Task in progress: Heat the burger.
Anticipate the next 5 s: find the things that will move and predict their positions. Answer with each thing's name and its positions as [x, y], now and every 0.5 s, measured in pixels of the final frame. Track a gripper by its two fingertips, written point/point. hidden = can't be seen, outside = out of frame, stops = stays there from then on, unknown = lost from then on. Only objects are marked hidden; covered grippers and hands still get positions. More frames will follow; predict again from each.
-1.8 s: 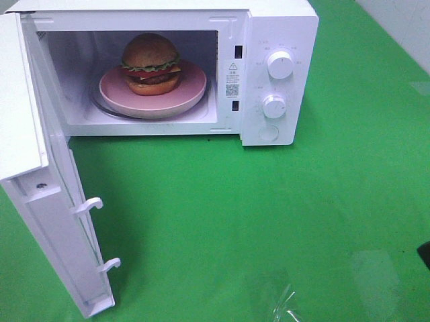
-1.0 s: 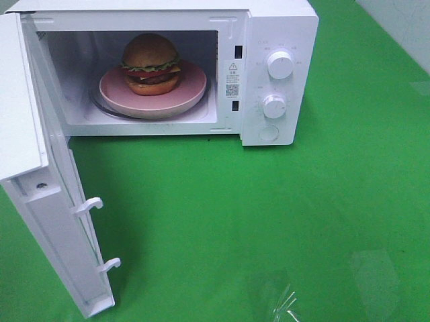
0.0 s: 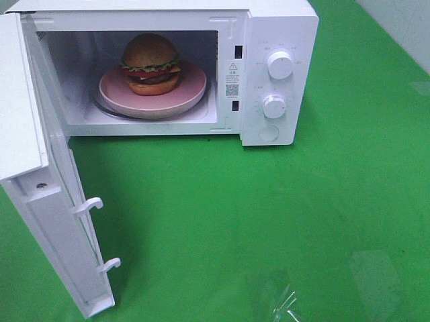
white microwave door: [48, 160] [48, 160] [48, 160] [48, 160] [48, 160] [48, 160] [48, 160] [48, 160] [48, 160] [79, 144] [108, 127]

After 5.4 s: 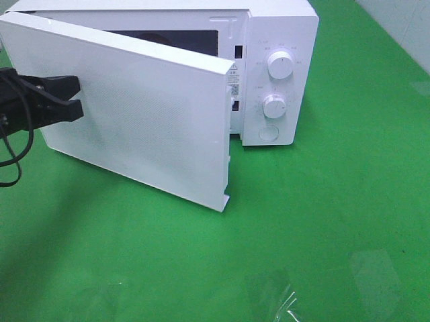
white microwave door: [129, 110] [136, 86] stops
left gripper: [79, 83]/[30, 79] [133, 74]/[85, 67] [186, 70]/[142, 60] [216, 71]/[175, 56] [236, 95]/[193, 75] [242, 119]/[195, 95] [189, 146]/[133, 117] [69, 102]/[10, 84] outside outside outside

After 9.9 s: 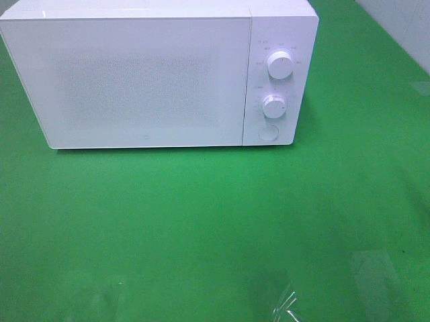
right gripper: outside [362, 134]/[422, 129] [320, 138]/[377, 137] [270, 128]/[324, 128] [260, 118]/[311, 117] [262, 102]/[308, 102] [252, 104]/[296, 103] [257, 101]/[299, 101] [254, 104]/[295, 104] [260, 105]/[288, 105] [262, 104]/[286, 107]

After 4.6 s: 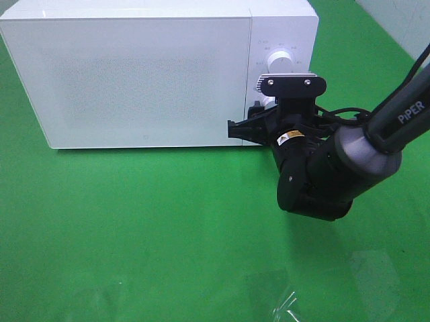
right gripper: [261, 105]/[286, 105] [262, 104]/[286, 107] [266, 100]/[283, 111] [272, 95]/[277, 117] [277, 95]/[272, 117] [278, 95]/[270, 117] [281, 85]/[273, 119] [273, 89]/[278, 134] [251, 96]/[276, 133] [265, 100]/[303, 117] [290, 105]/[332, 107]

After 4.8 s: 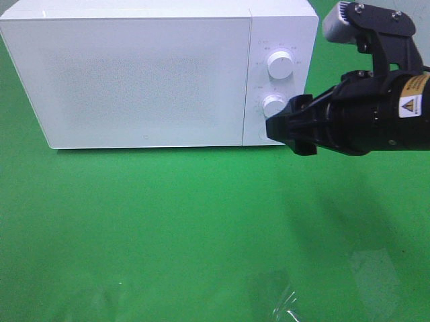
right gripper: [290, 105]/[332, 107] outside outside outside outside outside outside outside outside [406, 67]/[429, 84] [372, 87]/[409, 95]

